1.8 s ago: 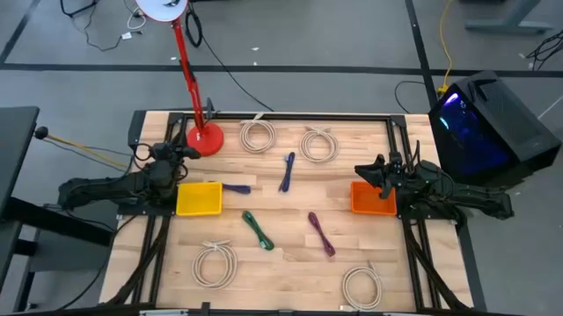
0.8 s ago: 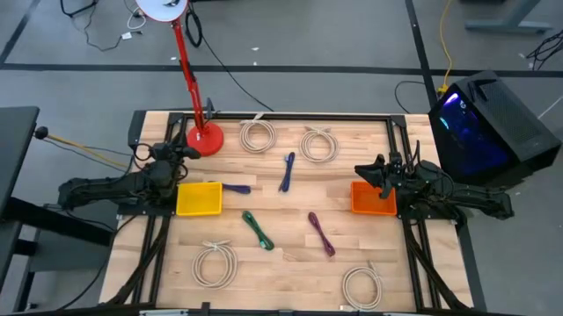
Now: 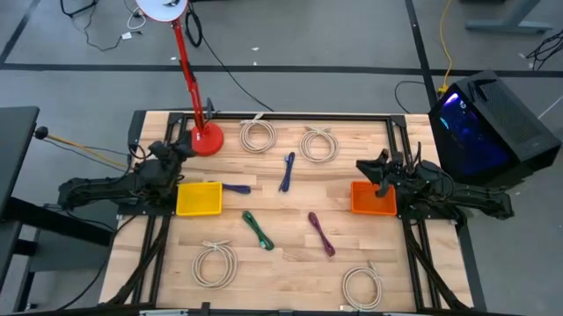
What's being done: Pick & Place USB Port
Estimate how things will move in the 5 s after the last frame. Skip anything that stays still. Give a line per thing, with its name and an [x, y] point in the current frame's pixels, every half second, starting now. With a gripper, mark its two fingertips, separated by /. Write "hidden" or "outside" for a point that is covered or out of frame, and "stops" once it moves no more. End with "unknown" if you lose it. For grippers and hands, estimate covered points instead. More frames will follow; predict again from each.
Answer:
coiled white USB cable: [318, 146] [318, 146] [318, 146] [318, 146] [318, 146] [318, 146] [318, 146] [318, 146] [318, 146] [318, 144] [304, 137]
robot's left gripper: [189, 131]/[191, 130] [191, 129]/[192, 128] [215, 149]/[214, 150] [215, 148]/[215, 149] [215, 148]/[216, 150] [218, 152]/[218, 154] [218, 153]/[218, 154] [218, 154]/[219, 155] [219, 155]/[219, 156] stops
robot's right gripper: [356, 165]/[356, 162] [390, 127]/[390, 126] [414, 110]/[413, 107] [341, 64]/[346, 60] [318, 132]/[320, 128] [313, 157]/[315, 153] [309, 159]/[312, 154] [305, 161]/[310, 154] [307, 163]/[313, 156] [310, 159]/[310, 159] [288, 130]/[288, 130]

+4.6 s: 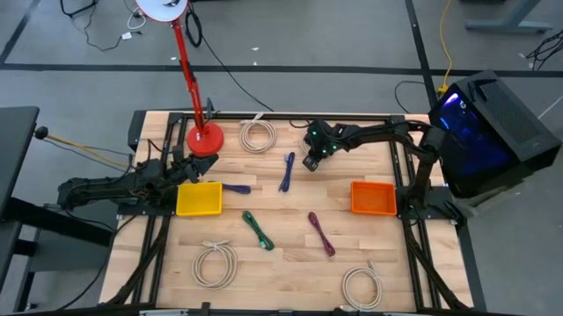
coiled white USB cable: [318, 144] [300, 135] [282, 126] [269, 119] [273, 117] [275, 115] [276, 114] [279, 112] [262, 111] [231, 131] [201, 167]
robot's left gripper: [219, 155]/[220, 157] [218, 154]/[218, 156] [235, 136]/[237, 140] [262, 137]/[263, 141] [265, 133]/[265, 136] [264, 125]/[264, 129] [265, 120]/[266, 123] [268, 120]/[268, 120] [251, 120]/[251, 120] [231, 145]/[231, 145] [204, 164]/[204, 164]
robot's right gripper: [309, 159]/[309, 159] [281, 121]/[281, 121] [268, 136]/[268, 136] [269, 146]/[269, 146] [272, 142]/[272, 142] [272, 139]/[272, 139] [272, 140]/[272, 140] [274, 140]/[274, 140] [280, 126]/[282, 119] [292, 107]/[295, 101] [301, 98]/[304, 92]

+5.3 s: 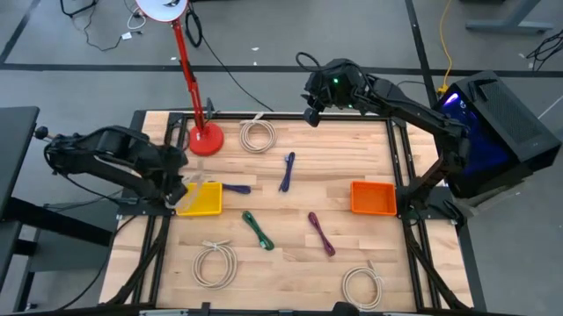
coiled white USB cable: [187, 189] [191, 190] [195, 192] [199, 193] [198, 190] [197, 188] [199, 190] [201, 191] stops
robot's left gripper: [183, 192]/[183, 192] [184, 198]/[185, 198] [186, 196]/[186, 197] [190, 198]/[190, 199] [192, 197]/[192, 197] [183, 193]/[185, 197] [187, 188]/[189, 193] [188, 161]/[191, 165] [185, 164]/[187, 166] [191, 167]/[193, 169] [195, 172]/[197, 175]
robot's right gripper: [303, 95]/[305, 90] [302, 94]/[305, 89] [302, 94]/[305, 89] [299, 101]/[302, 96] [298, 101]/[301, 96] [298, 100]/[301, 96] [298, 100]/[301, 95] [294, 104]/[296, 99] [291, 110]/[294, 105] stops

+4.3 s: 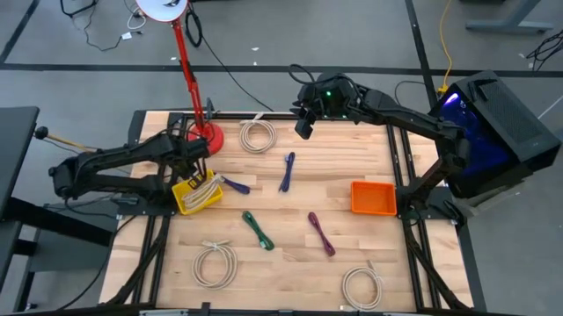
coiled white USB cable: [201, 192] [202, 193] [203, 194] [205, 200] [208, 208] [208, 208] [208, 208] [207, 210] [203, 210] stops
yellow plastic tray: [197, 192] [198, 193] [199, 194] [203, 198] [207, 203] [207, 203] [207, 203] [206, 204] [202, 204] stops
robot's left gripper: [187, 170]/[189, 172] [191, 171]/[193, 174] [198, 176]/[200, 178] [202, 180]/[203, 182] [212, 177]/[213, 179] [235, 178]/[235, 180] [246, 199]/[246, 200] [238, 206]/[239, 207] [229, 209]/[229, 210] [227, 207]/[228, 208] [245, 176]/[246, 177]

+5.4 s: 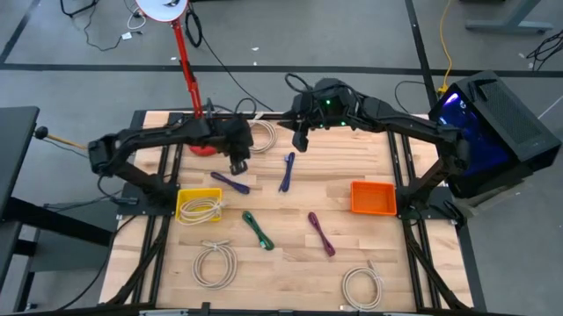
robot's left gripper: [244, 152]/[246, 157] [242, 149]/[245, 158] [246, 133]/[249, 143] [243, 118]/[247, 129] [245, 129]/[248, 140] [249, 138]/[251, 149] [249, 143]/[251, 154] [245, 146]/[247, 157] [242, 149]/[243, 160] [232, 135]/[235, 146] [240, 147]/[243, 156]
robot's right gripper: [278, 124]/[280, 118] [286, 135]/[288, 129] [288, 146]/[290, 142] [267, 153]/[269, 146] [265, 155]/[266, 146] [263, 163]/[263, 153] [257, 166]/[256, 158] [251, 172]/[251, 165] [254, 182]/[254, 176] [266, 155]/[266, 148] [275, 127]/[278, 119]

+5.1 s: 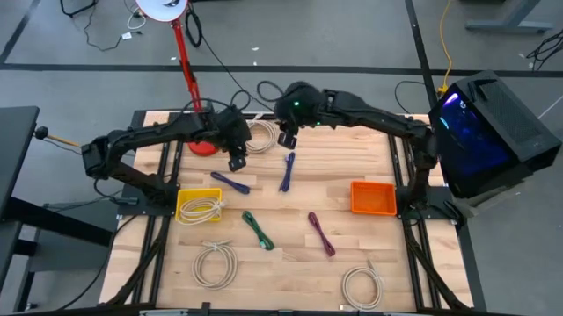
coiled white USB cable: [258, 135] [258, 135] [258, 135] [258, 135] [258, 135] [253, 130] [245, 118] [224, 113] [203, 135] [200, 170] [194, 194]
robot's left gripper: [245, 145]/[248, 154] [250, 149]/[253, 157] [251, 140]/[254, 147] [254, 147]/[256, 154] [260, 144]/[262, 151] [258, 148]/[258, 149] [254, 133]/[254, 134] [232, 124]/[233, 126] [209, 146]/[210, 147] [211, 171]/[213, 171] [214, 190]/[216, 191]
robot's right gripper: [277, 123]/[279, 115] [271, 126]/[274, 118] [271, 136]/[273, 127] [269, 133]/[271, 124] [269, 132]/[271, 123] [269, 131]/[272, 122] [279, 116]/[282, 108] [287, 100]/[290, 92] stops

